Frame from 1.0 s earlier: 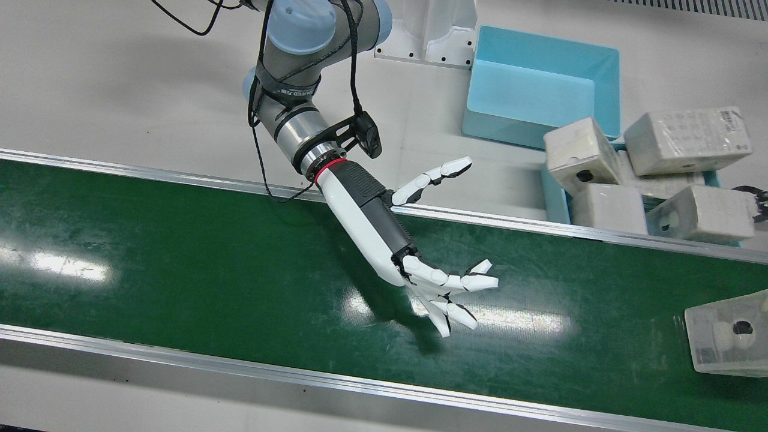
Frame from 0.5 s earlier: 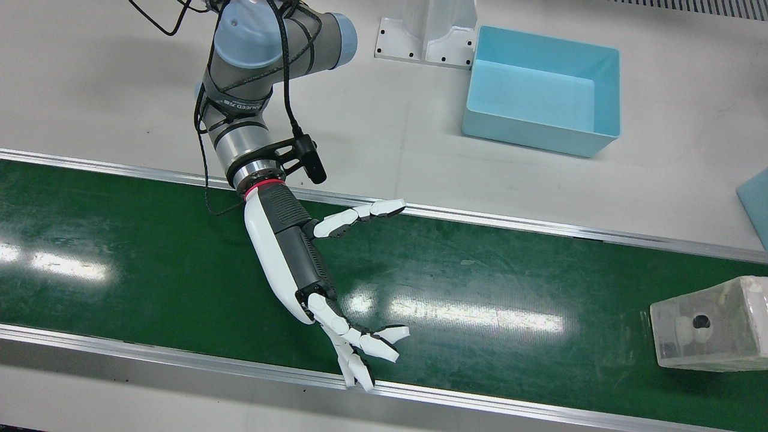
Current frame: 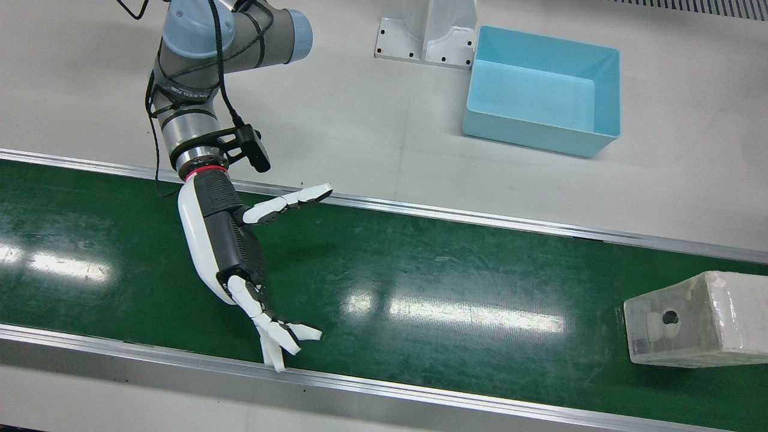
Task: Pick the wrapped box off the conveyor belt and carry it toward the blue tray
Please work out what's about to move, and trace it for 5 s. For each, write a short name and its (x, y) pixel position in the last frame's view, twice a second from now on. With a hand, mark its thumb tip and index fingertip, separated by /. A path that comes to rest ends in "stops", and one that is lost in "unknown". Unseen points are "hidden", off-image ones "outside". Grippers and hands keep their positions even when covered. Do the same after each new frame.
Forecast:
plastic-wrapped white box: (702, 319) (679, 316) (657, 312) (628, 308) (595, 303) (564, 298) (534, 294) (504, 290) (481, 273) (460, 255) (466, 218)
blue tray: (542, 91) (539, 109) (536, 127) (531, 149) (527, 176) (526, 182) stops
metal reacher tool: hidden hidden (630, 91) (637, 72) (651, 39) (655, 32) stops
white five-fingered robot hand: (331, 190)/(298, 350) (325, 190)/(297, 344) (319, 191)/(297, 338) (348, 196)/(329, 340) (404, 204)/(387, 350) (435, 210)/(419, 354) (457, 214)/(442, 356) (479, 219)/(464, 359) (464, 216)/(449, 326) (444, 213)/(428, 289) (447, 186)/(436, 241)

